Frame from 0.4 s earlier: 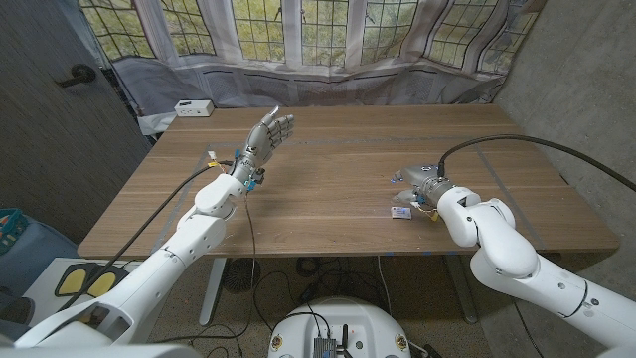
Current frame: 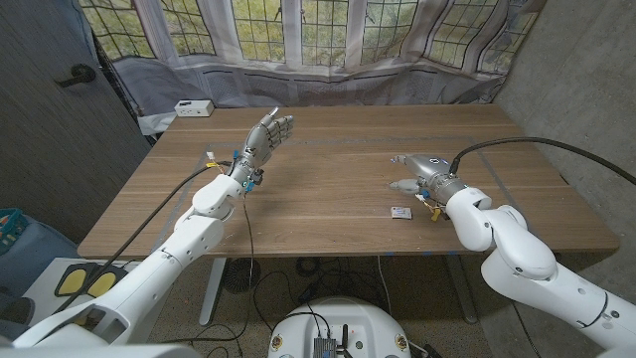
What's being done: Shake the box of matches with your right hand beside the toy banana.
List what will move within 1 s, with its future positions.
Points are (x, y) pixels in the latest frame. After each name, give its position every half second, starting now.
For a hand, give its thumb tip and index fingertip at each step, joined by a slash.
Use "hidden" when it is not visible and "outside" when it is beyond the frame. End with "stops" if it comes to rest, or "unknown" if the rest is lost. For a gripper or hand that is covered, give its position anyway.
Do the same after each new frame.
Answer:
right robot hand: (390, 185)/(393, 160) (385, 165)/(393, 140) (385, 143)/(396, 124)

